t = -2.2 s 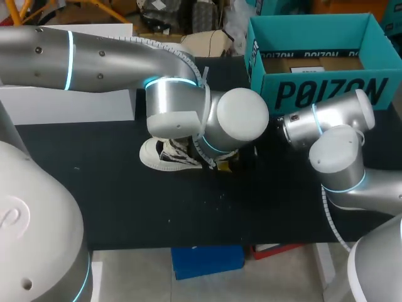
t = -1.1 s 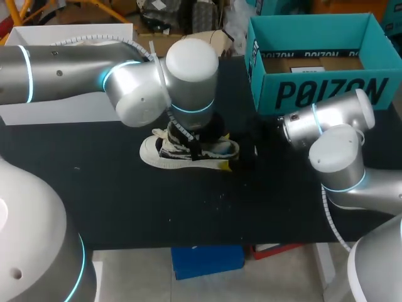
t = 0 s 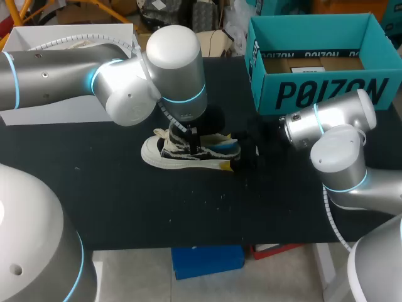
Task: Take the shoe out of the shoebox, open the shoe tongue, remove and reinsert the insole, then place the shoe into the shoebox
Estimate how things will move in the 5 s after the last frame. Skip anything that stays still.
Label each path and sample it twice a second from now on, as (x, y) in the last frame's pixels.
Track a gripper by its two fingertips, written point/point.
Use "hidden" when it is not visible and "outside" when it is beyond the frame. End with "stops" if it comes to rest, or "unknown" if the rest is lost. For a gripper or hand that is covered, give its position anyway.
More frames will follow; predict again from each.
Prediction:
blue and white insole: (195, 151) (195, 152) (195, 152) (196, 151) (199, 148) (211, 135) (231, 110) (238, 89) (241, 84) (240, 74) (239, 58)
robot's left gripper: (198, 149)/(198, 150) (204, 144)/(205, 153) (210, 144)/(211, 154) (214, 146)/(215, 150) (219, 145)/(219, 147) (222, 135)/(222, 138) (244, 103)/(244, 106) (249, 77)/(249, 80) (249, 75)/(248, 78) (242, 62)/(242, 64) (244, 37)/(243, 39)

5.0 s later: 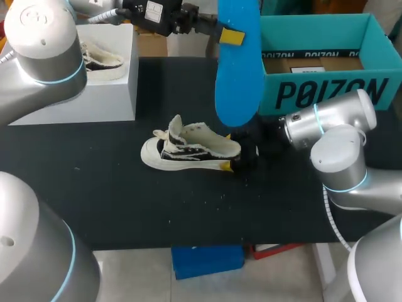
blue and white insole: (239, 58) (237, 47) stops
robot's left gripper: (244, 37)/(243, 39) (241, 22)/(240, 23) stops
robot's right gripper: (219, 167)/(220, 147) (219, 167)/(220, 147) (227, 158)/(227, 134) (245, 139)/(239, 116) (251, 125)/(246, 101) (252, 119)/(245, 94) (243, 117)/(237, 92) (235, 122)/(229, 97) (233, 123)/(227, 99) (228, 120)/(222, 95) (230, 122)/(224, 96)

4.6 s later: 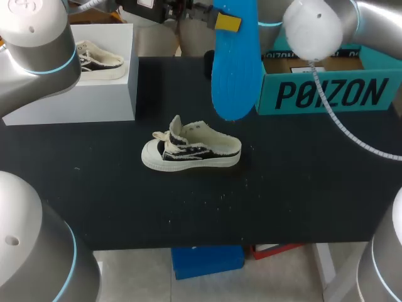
robot's right gripper: (227, 119)/(221, 94) (231, 124)/(225, 97) (238, 134)/(233, 108) (242, 148)/(238, 123) (243, 155)/(238, 130) (241, 157)/(237, 134) (244, 142)/(238, 119) (230, 130)/(222, 108) (213, 133)/(205, 112) (203, 144)/(197, 122) (196, 154)/(192, 135)

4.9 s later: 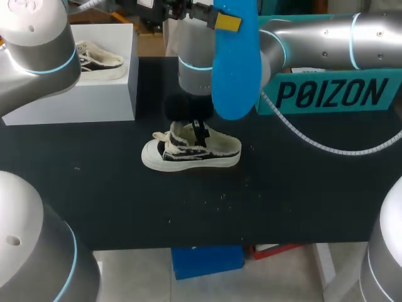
black and white canvas sneaker: (191, 148) (191, 150) (191, 150) (194, 138) (201, 126) (208, 122) (207, 127) (204, 132) (205, 132) stops
robot's right gripper: (197, 154)/(192, 133) (195, 147)/(194, 141) (194, 144)/(194, 143) (196, 141)/(196, 141) (206, 115)/(206, 115) (218, 115)/(218, 115) (216, 121)/(216, 121) (214, 131)/(214, 131) (200, 118)/(221, 119) (195, 104)/(223, 105) (203, 96)/(228, 104)

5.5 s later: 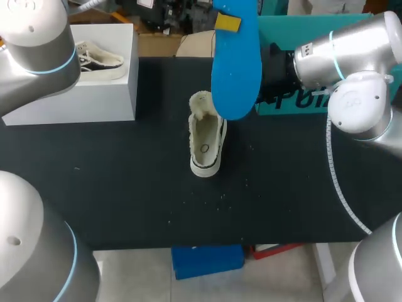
blue and white insole: (237, 46) (237, 46) (237, 44) (245, 51) (255, 73) (252, 89) (249, 105) (232, 122) (217, 135) (207, 140) (202, 144)
robot's left gripper: (240, 23)/(239, 24) (240, 23)/(239, 24) (240, 23)/(239, 24) (252, 24)/(251, 27) (263, 65)/(263, 69) (262, 68)/(262, 72) (257, 100)/(257, 104) (239, 117)/(239, 121) (220, 130)/(221, 134) (205, 138)/(205, 142) (197, 146)/(198, 150)
robot's right gripper: (213, 86)/(231, 103) (222, 70)/(232, 91) (230, 64)/(235, 87) stops

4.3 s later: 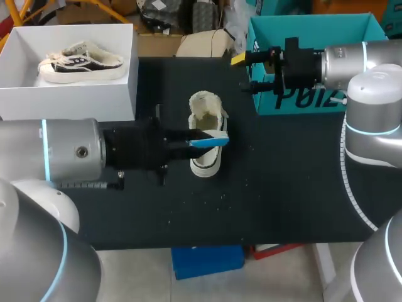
blue and white insole: (209, 139) (204, 142) (199, 146) (211, 157) (199, 155) (199, 150) (194, 139) (192, 116) (197, 98) (202, 91) (202, 91)
robot's left gripper: (213, 138)/(213, 142) (199, 145)/(199, 148) (200, 148)/(201, 152) (211, 169)/(211, 172) (197, 173)/(197, 175) (198, 171)/(198, 173) (194, 160)/(194, 162) (191, 132)/(191, 134) (199, 113)/(199, 114) (203, 106)/(202, 108) (202, 106)/(202, 108)

